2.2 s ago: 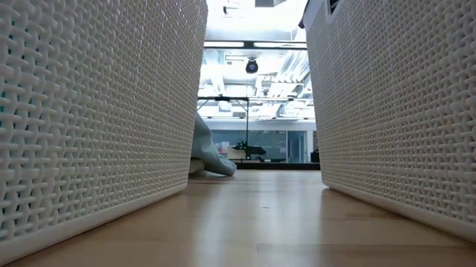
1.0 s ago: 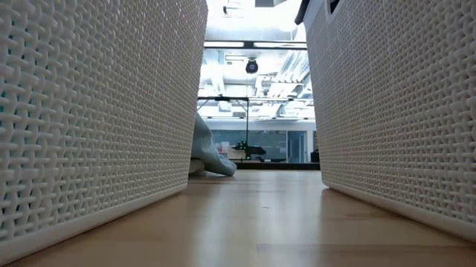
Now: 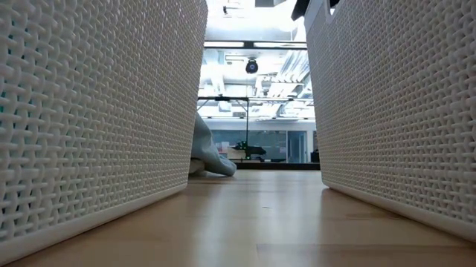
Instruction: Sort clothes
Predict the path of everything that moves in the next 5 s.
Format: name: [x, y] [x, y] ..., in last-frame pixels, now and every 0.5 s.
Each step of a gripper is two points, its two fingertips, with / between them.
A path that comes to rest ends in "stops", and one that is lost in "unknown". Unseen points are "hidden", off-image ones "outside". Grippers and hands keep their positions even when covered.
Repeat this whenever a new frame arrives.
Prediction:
right gripper: [293, 19]/[306, 21] [293, 19]/[306, 22] [293, 19]/[306, 22] [291, 21]/[304, 22] [288, 22]/[302, 22] [287, 23]/[300, 24] [286, 25]/[299, 27] [285, 26]/[298, 29] [286, 25]/[298, 30] [289, 19]/[302, 24] [294, 12]/[307, 14]

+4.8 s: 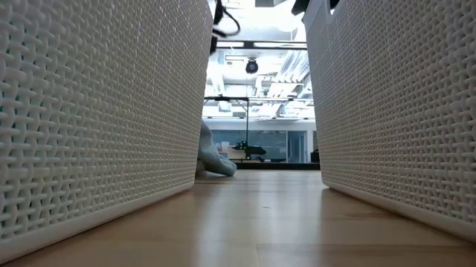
light blue garment: [195, 148] [195, 148] [195, 148] [196, 151] [197, 153] [201, 124] [210, 53] [201, 104] [196, 131] hidden hidden
right gripper: [293, 13]/[307, 15] [295, 10]/[306, 13] [296, 6]/[305, 12] [295, 11]/[307, 16] [295, 13]/[306, 17] [295, 13]/[306, 17] [295, 13]/[306, 17] [295, 13]/[306, 17] [296, 13]/[306, 18] [295, 17]/[305, 22] [293, 21]/[303, 26]

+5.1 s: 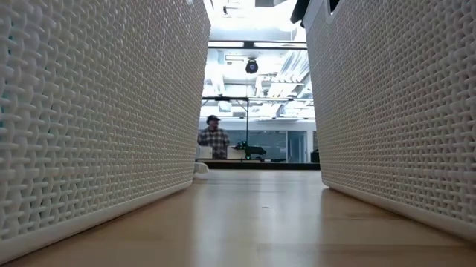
light blue garment: hidden hidden [192, 144] [205, 144] [217, 146] [219, 131] [206, 99] hidden hidden hidden hidden
white garment: [190, 168] [195, 169] [200, 170] [211, 169] hidden [225, 168] [220, 167] stops

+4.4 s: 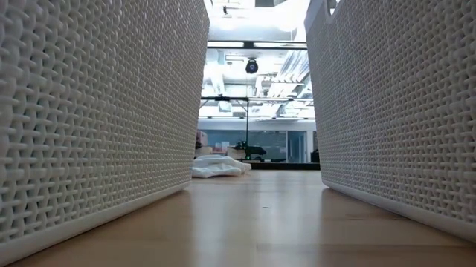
right gripper: outside outside outside [292, 10]/[307, 9] [277, 33]/[290, 33] [260, 21]/[274, 22] [260, 24]/[274, 24] [260, 27]/[274, 27] [259, 28]/[273, 28] [258, 29]/[272, 29] [242, 22]/[255, 27]

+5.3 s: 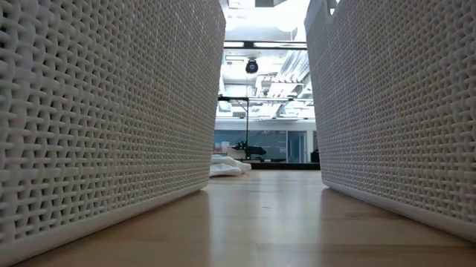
white woven plastic basket: [105, 111] [104, 111] [101, 109] [98, 108] [98, 107] [110, 107] [122, 106] [123, 109] stops

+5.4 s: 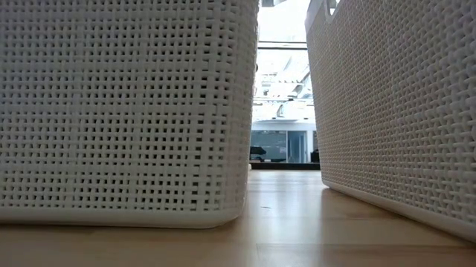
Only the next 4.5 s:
white woven plastic basket: [121, 110] [121, 110] [120, 110] [120, 110] [106, 98] [109, 98] [111, 99] [111, 99] [123, 102] [143, 104]
right gripper: outside outside outside [251, 7]/[262, 9] [257, 5]/[263, 9] [261, 5]/[265, 8] [263, 5]/[267, 9] [263, 5]/[268, 10] [263, 6]/[268, 10] outside

